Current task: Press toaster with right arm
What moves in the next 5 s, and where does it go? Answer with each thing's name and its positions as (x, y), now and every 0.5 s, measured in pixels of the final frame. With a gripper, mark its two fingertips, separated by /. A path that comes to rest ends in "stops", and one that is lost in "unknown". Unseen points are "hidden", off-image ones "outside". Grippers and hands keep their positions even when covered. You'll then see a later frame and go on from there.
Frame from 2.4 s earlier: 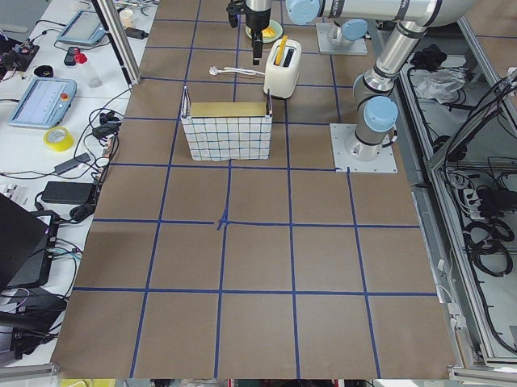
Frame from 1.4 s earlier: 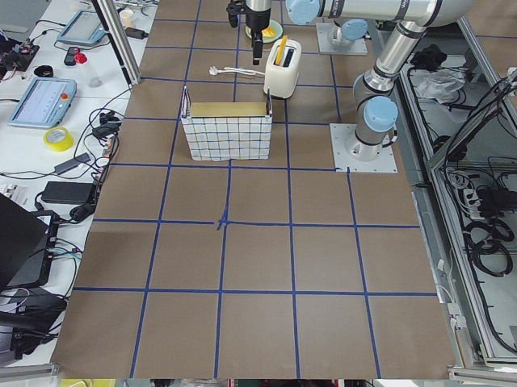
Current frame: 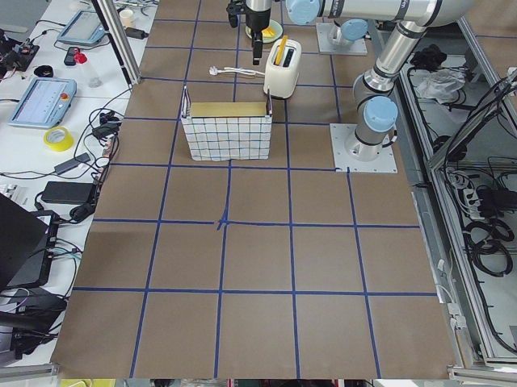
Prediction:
right gripper: outside (288, 23)/(290, 23) (289, 26)/(292, 26) (292, 31)/(295, 31) (291, 35)/(294, 34) (288, 37)/(291, 36) (288, 40)/(291, 39) (287, 42)/(291, 41) (286, 44)/(290, 44) (285, 45)/(288, 44) (280, 36)/(283, 35)

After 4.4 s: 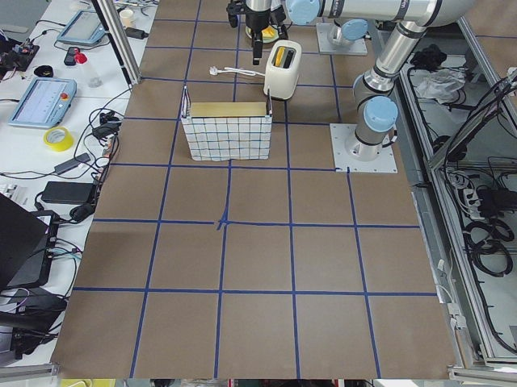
right gripper: (286, 46)/(289, 45) (280, 38)/(284, 37) (275, 29)/(278, 28) outside outside outside outside outside outside outside outside

